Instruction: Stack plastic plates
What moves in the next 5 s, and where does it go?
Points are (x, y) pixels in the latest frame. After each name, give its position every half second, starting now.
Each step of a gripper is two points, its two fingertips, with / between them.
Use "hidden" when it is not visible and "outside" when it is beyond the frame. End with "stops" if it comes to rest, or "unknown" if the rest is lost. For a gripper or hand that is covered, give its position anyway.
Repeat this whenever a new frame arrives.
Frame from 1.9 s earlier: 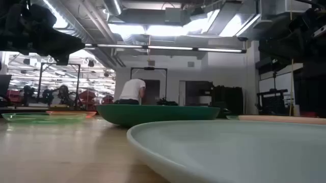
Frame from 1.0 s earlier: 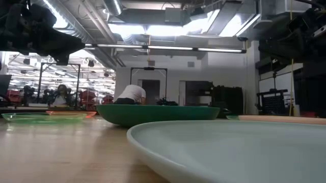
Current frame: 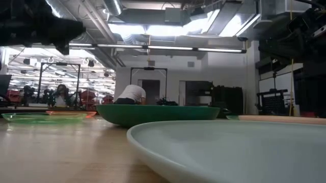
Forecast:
dark green plate: (158, 115) (158, 115) (158, 115) (158, 115) (158, 115) (158, 115) (158, 115) (158, 115) (157, 115) (156, 113) (159, 94)
robot's left gripper: (86, 27)/(83, 23) (92, 24)/(90, 20) (110, 37)/(110, 34) (136, 51)/(137, 49) (149, 59)/(151, 56) (136, 84)/(140, 81) (121, 98)/(127, 96) (120, 117)/(126, 115) (124, 118)/(125, 117) (129, 112)/(130, 111) (136, 85)/(137, 85)
robot's right gripper: (259, 49)/(259, 49) (255, 45)/(255, 45) (253, 41)/(253, 41) (250, 46)/(250, 46) (242, 57)/(242, 57) (236, 71)/(236, 71) (235, 82)/(235, 82) (237, 81)/(237, 81) (238, 84)/(238, 84) stops

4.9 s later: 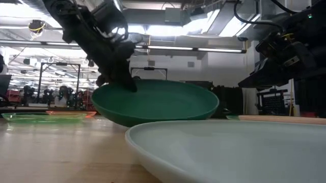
dark green plate: (155, 103) (174, 58) (199, 41) (230, 64) (253, 100) (259, 120) (255, 120) (252, 122) stops
pale gray-blue plate: (258, 155) (258, 155) (258, 155) (258, 155) (255, 156) (252, 158) stops
robot's left gripper: (135, 90)/(135, 90) (148, 68)/(148, 67) (170, 51)/(171, 50) (196, 61)/(197, 60) (207, 84)/(208, 83) (210, 93)/(212, 92) (204, 98)/(209, 92) (199, 70)/(202, 66) (196, 40)/(199, 36) (195, 17)/(198, 11) (198, 7)/outside
robot's right gripper: (238, 84)/(238, 84) (238, 84)/(238, 84) (238, 84)/(238, 84) (238, 76)/(238, 76) (240, 79)/(240, 79) (240, 79)/(240, 79) (240, 78)/(240, 78) (270, 53)/(270, 53) outside outside outside

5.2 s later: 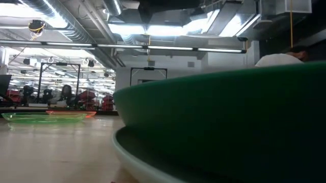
dark green plate: (251, 122) (230, 122) (180, 121) (116, 116) (115, 116) (116, 116) (128, 114) (149, 110) (170, 106) (168, 108) (167, 110)
pale gray-blue plate: (250, 158) (228, 157) (180, 154) (130, 147) (128, 146) (127, 146) (140, 140) (160, 130) (180, 120) (178, 122) (177, 124)
robot's left gripper: (200, 4)/outside (199, 1)/outside (196, 7)/outside (142, 4)/outside outside outside (23, 152)/outside (100, 135)/(97, 137) (112, 127)/(112, 131) (108, 98)/(107, 97) (148, 54)/(149, 50)
robot's right gripper: outside outside outside (257, 123)/(257, 122) (252, 123)/(252, 123) (254, 125)/(254, 125) (251, 123)/(251, 123) (252, 104)/(252, 104) (250, 113)/(250, 113) (251, 96)/(251, 96) outside

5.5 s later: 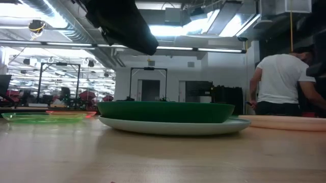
magenta plate: hidden hidden hidden (314, 104) (262, 76) (199, 65) (167, 89) (170, 96) (165, 98) (165, 102) (163, 105)
robot's left gripper: (156, 53)/(157, 49) (156, 54)/(158, 50) (148, 59)/(149, 54) (138, 50)/(137, 45) (128, 41)/(126, 37) (130, 40)/(130, 37) (133, 38)/(133, 35) (136, 34)/(137, 31) (138, 32)/(140, 30) (145, 26)/(148, 22) (153, 31)/(156, 28)
robot's right gripper: outside outside outside (289, 90)/(288, 90) (241, 69)/(241, 69) (195, 58)/(195, 58) (178, 86)/(178, 86) (177, 94)/(178, 94) (181, 71)/(182, 74) (232, 66)/(228, 69) (267, 86)/(261, 85)

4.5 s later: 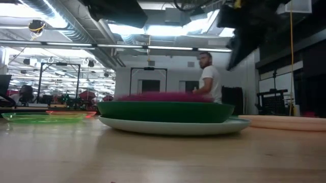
peach plate: (286, 123) (286, 123) (286, 123) (286, 123) (286, 123) (285, 122) (283, 122) (272, 117) (259, 109) (238, 89) (217, 71)
robot's left gripper: (145, 26)/(148, 22) (153, 31)/(156, 28) (184, 29)/(188, 25) (199, 30)/(203, 27) (192, 46)/(196, 43) (192, 45)/(196, 43) (192, 45)/(196, 43) (192, 45)/(196, 43) (192, 44)/(196, 41) (190, 22)/(192, 17) (189, 18)/(191, 13)
robot's right gripper: (232, 66)/(228, 69) (267, 86)/(261, 85) (276, 101)/(270, 98) (274, 100)/(268, 96) (282, 114)/(274, 111) (286, 124)/(279, 120) (286, 126)/(284, 125) (284, 125)/(284, 125) (271, 106)/(270, 106) (258, 85)/(257, 85) (245, 66)/(245, 65)

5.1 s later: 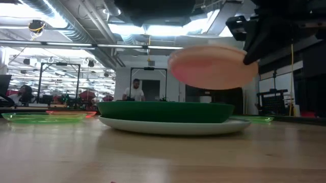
peach plate: (213, 67) (185, 70) (171, 89) (170, 92) (173, 95) hidden hidden hidden hidden hidden hidden
robot's left gripper: (192, 12)/(195, 5) outside outside outside outside outside outside outside (155, 36)/(157, 33) (89, 70)/(87, 68) (46, 99)/(43, 101)
robot's right gripper: (243, 62)/(242, 62) (220, 71)/(220, 71) (199, 93)/(199, 92) (201, 96)/(200, 96) (201, 97)/(201, 97) (206, 98)/(197, 96) (224, 77)/(210, 76) (261, 56)/(246, 58) (274, 61)/(261, 63) (274, 62)/(261, 64) (271, 63)/(259, 64)

